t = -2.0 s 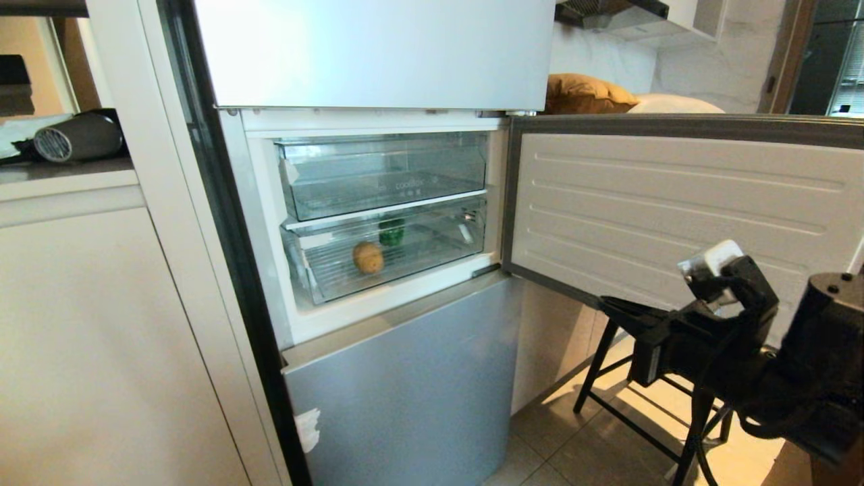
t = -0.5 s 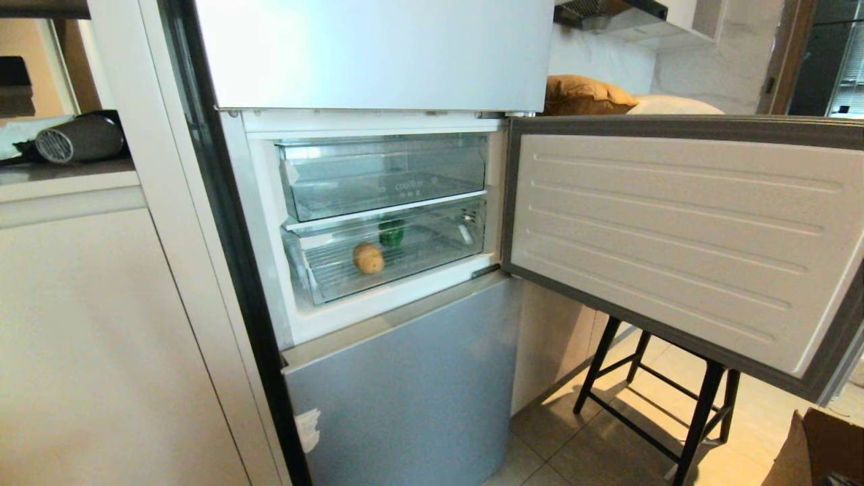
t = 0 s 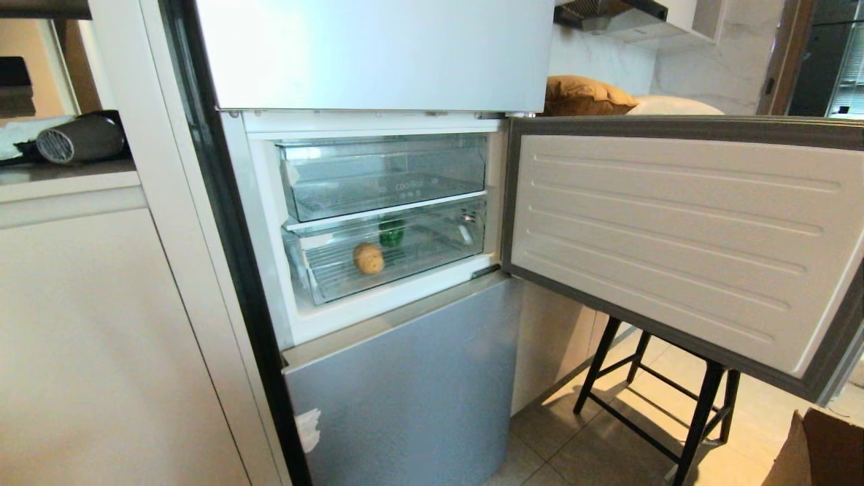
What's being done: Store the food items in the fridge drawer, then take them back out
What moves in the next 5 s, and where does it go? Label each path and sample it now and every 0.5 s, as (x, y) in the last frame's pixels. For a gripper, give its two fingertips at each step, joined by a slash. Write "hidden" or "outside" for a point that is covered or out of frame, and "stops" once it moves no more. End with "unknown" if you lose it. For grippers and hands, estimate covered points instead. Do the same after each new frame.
clear plastic fridge drawer: (389, 248) (445, 248) (501, 247) (580, 248) (610, 251) stops
green bell pepper: (391, 231) (442, 231) (492, 231) (562, 233) (587, 236) (587, 236) (587, 236) (587, 236) (587, 236) hidden hidden
yellow potato: (367, 258) (418, 257) (469, 256) (538, 257) (564, 259) stops
robot's right gripper: outside outside outside outside outside (787, 379)/(804, 367) (654, 296)/(689, 284) (566, 271)/(616, 262) (527, 270)/(581, 259) (516, 260)/(573, 252) (516, 258)/(570, 252)

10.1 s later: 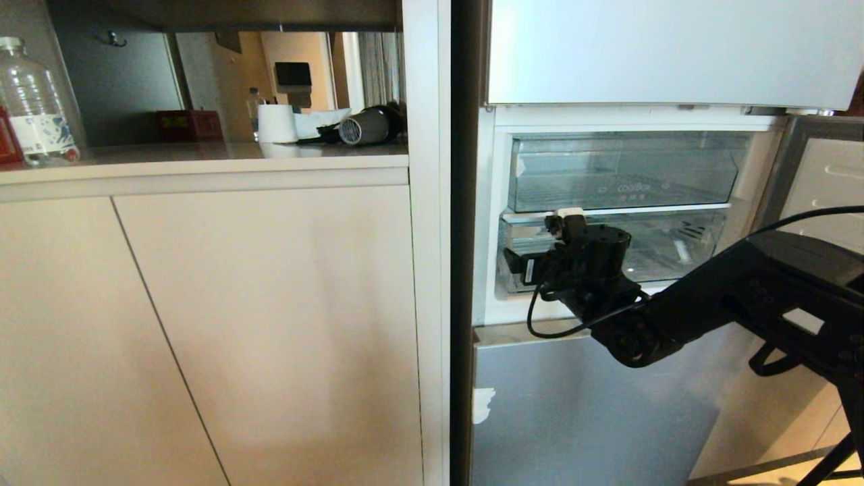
robot's right gripper: (513, 248)/(565, 244) (513, 248)/(565, 244) (526, 247)/(548, 246) (528, 247)/(529, 247) (519, 248)/(543, 246) (507, 246)/(548, 243) (503, 244)/(550, 241) (510, 245)/(541, 243) (520, 244)/(521, 244) (521, 245)/(522, 245) (522, 252)/(524, 251)

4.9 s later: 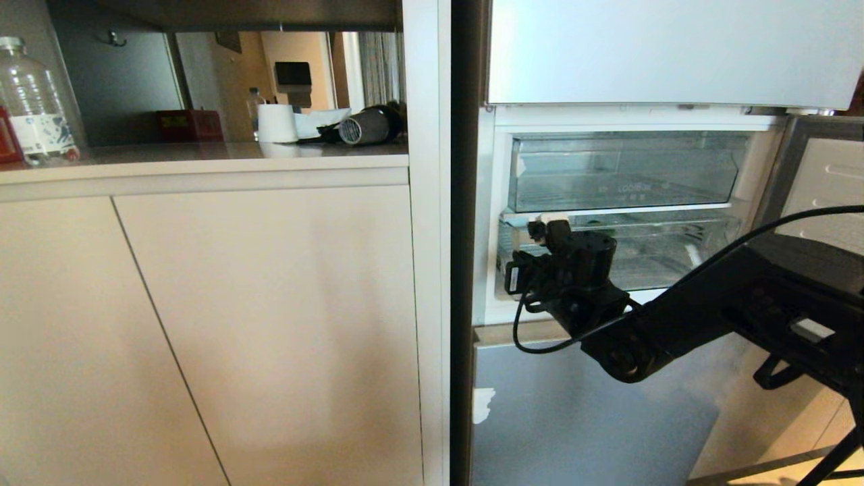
clear plastic fridge drawer: (616, 255) (621, 259) (628, 263) (635, 267) (641, 271) stops
robot's right gripper: (522, 251)/(523, 250) (526, 257)/(528, 257) (532, 260)/(534, 260) (537, 266)/(539, 266) (539, 272)/(541, 272) (526, 277)/(559, 272) (533, 310)/(590, 298) (578, 286)/(629, 276) (688, 184)/(690, 184) (664, 213)/(665, 213) (644, 229)/(645, 229)

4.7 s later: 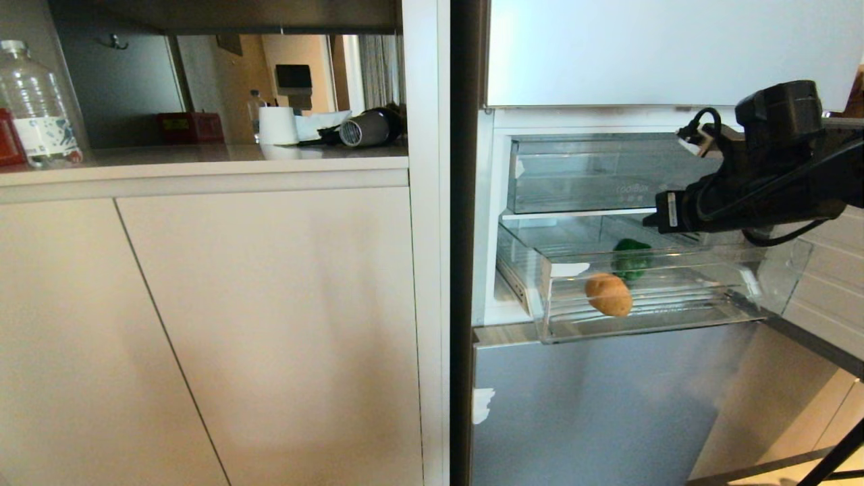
clear plastic fridge drawer: (644, 274) (644, 274) (654, 281) (665, 290) (670, 293) (670, 293) (670, 293) (670, 293) (670, 294) (666, 306) (657, 341)
green bell pepper: (632, 259) (632, 259) (642, 265) (656, 273) (661, 277) (661, 277) (661, 277) (661, 277) (661, 278) (658, 288) (649, 319)
yellow potato: (609, 294) (609, 294) (621, 304) (637, 318) (641, 323) (641, 323) (641, 323) (641, 323) (640, 324) (637, 335) (628, 369)
robot's right gripper: (652, 221)/(653, 221) (644, 242)/(645, 242) (653, 256)/(655, 255) (682, 269)/(684, 269) (690, 263)/(692, 263) (681, 243)/(682, 243) (664, 239)/(665, 239) (676, 234)/(677, 234) (700, 257)/(701, 257) (715, 258)/(716, 258) (718, 262)/(720, 261)

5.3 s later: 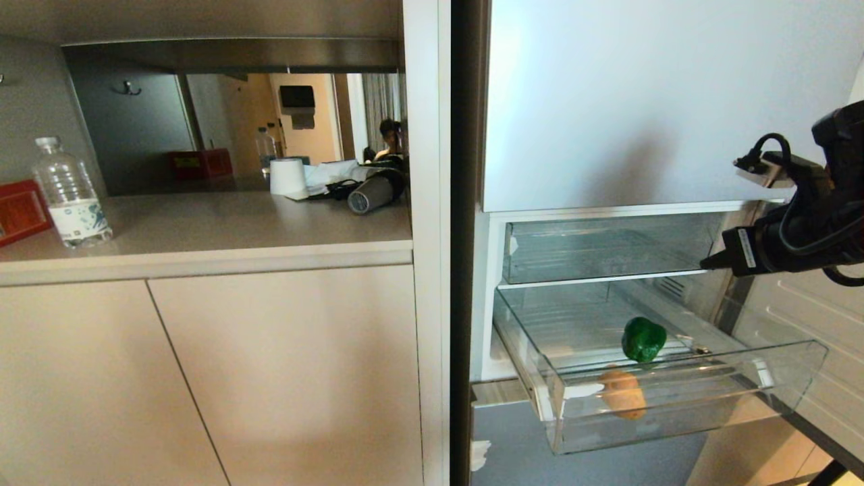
robot's right gripper: (712, 265)/(713, 265) (687, 280)/(688, 280) (667, 274)/(669, 274) (660, 277)/(667, 278) (635, 287)/(672, 292) (615, 307)/(660, 313) (618, 313)/(669, 320) (622, 326)/(676, 331) (615, 331)/(668, 336) (610, 338)/(660, 343) (610, 336)/(661, 340)

